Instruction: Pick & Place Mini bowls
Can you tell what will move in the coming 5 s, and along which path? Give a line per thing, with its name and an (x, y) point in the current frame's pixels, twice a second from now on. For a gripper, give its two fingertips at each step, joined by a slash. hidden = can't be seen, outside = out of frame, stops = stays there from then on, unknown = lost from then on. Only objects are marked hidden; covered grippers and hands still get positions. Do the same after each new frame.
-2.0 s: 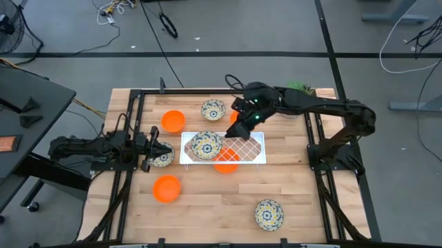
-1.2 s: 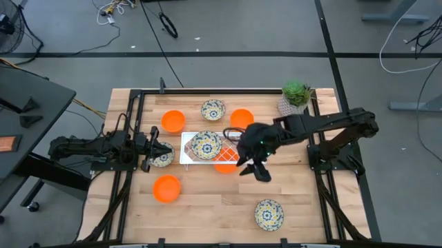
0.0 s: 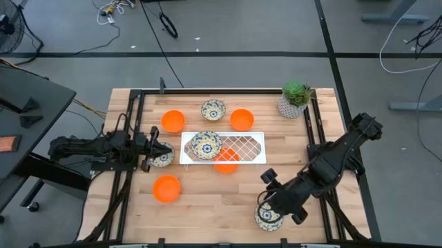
robot's right gripper: (272, 208)/(265, 200) (281, 213)/(278, 203) (291, 221)/(290, 211) (286, 224)/(288, 215) (278, 216)/(282, 209) (276, 204)/(281, 198) (274, 206)/(277, 199) (273, 207)/(276, 199) (274, 205)/(277, 198) (274, 204)/(276, 200) (274, 204)/(274, 204)

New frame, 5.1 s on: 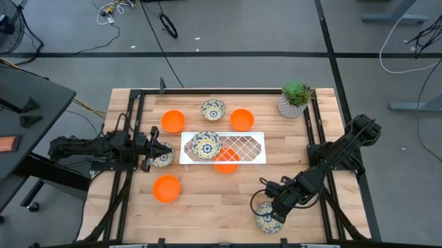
blue and yellow patterned bowl: (269, 218) (268, 219) (265, 218) (259, 214) (253, 206) (250, 194) (247, 182) (239, 170) (230, 161) (227, 141) (226, 136)
robot's right gripper: (274, 205)/(274, 204) (274, 205)/(274, 205) (270, 205)/(270, 205) (263, 202)/(263, 202) (261, 194)/(261, 194) (260, 185)/(260, 185) (258, 168)/(258, 168) (249, 160)/(249, 160) (243, 151)/(243, 151) (241, 134)/(241, 134) (240, 130)/(240, 130)

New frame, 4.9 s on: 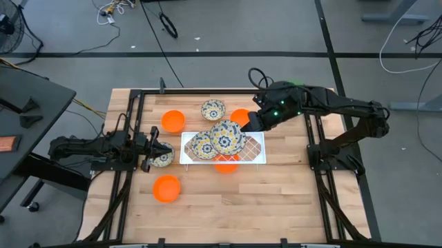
blue and yellow patterned bowl: (228, 137) (219, 132) (208, 127) (207, 131) (206, 135) (206, 137) (204, 139) (204, 139) (203, 138) (202, 137) (208, 138)
robot's right gripper: (241, 131)/(241, 131) (233, 125)/(233, 125) (223, 121)/(223, 121) (222, 123)/(222, 123) (220, 128)/(220, 128) (219, 129)/(219, 129) (217, 130)/(217, 130) (218, 131)/(218, 131) (217, 130)/(217, 130) (215, 129)/(215, 129) (221, 131)/(221, 131)

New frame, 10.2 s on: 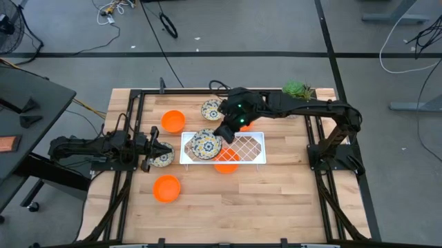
robot's right gripper: (214, 135)/(214, 134) (210, 136)/(210, 136) (207, 131)/(207, 131) (212, 132)/(212, 132) (215, 135)/(215, 135) (217, 136)/(217, 136) (218, 137)/(218, 137) (218, 137)/(218, 137) (223, 132)/(223, 132) (227, 142)/(227, 142) (234, 171)/(234, 171)

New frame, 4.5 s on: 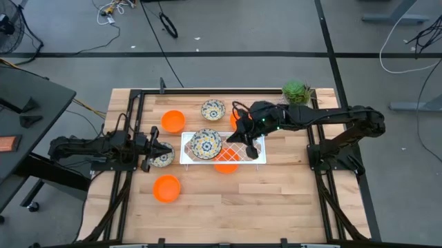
robot's right gripper: (227, 142)/(227, 142) (234, 171)/(234, 171) (242, 191)/(242, 191) (248, 207)/(248, 207) (247, 210)/(247, 210) (244, 209)/(244, 209) (240, 200)/(240, 200) (237, 197)/(237, 197) (236, 197)/(236, 197) (232, 194)/(232, 193) (229, 192)/(229, 187)

